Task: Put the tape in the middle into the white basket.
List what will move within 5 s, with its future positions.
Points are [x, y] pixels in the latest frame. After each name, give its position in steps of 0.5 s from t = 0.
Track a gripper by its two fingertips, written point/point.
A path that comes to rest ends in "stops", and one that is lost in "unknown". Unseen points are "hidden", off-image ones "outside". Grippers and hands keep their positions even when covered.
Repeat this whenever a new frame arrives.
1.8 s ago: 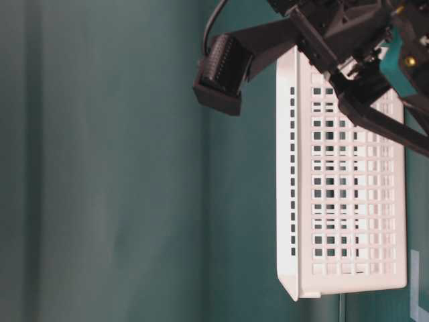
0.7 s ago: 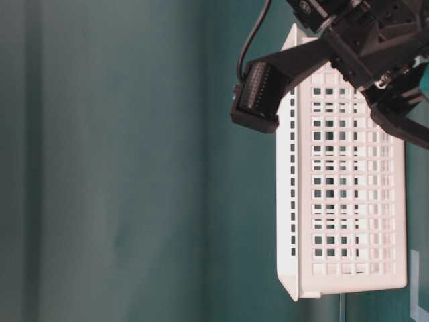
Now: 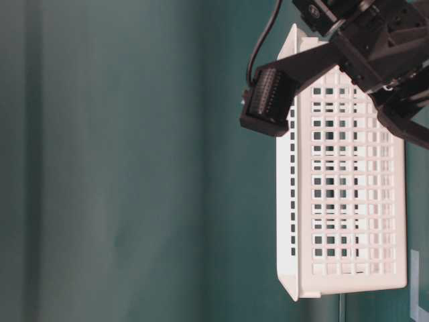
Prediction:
teal tape roll: hidden hidden hidden hidden hidden [330, 153] [319, 152] [294, 150] [267, 143] [257, 127] [258, 113]
black robot gripper: outside outside outside outside outside [324, 169]/[339, 173] [315, 169]/[327, 172] [292, 167]/[300, 169] [266, 159]/[270, 162] [256, 143]/[259, 146] [258, 130]/[261, 132]

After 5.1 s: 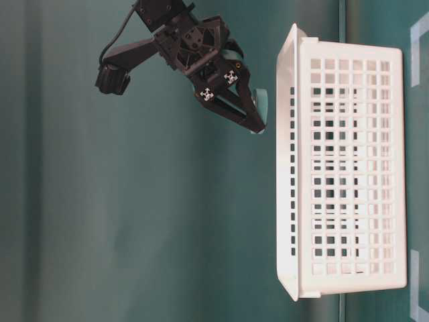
teal tape roll: [259, 111] [257, 113] [305, 112] [367, 109] [380, 109] stops
black robot gripper: [259, 128]/[261, 129] [256, 130]/[259, 131] [256, 131]/[259, 132] [257, 131]/[260, 132] [251, 142]/[254, 143] [252, 138]/[256, 137] [255, 115]/[268, 108] [255, 75]/[268, 58] [259, 38]/[272, 14] outside outside

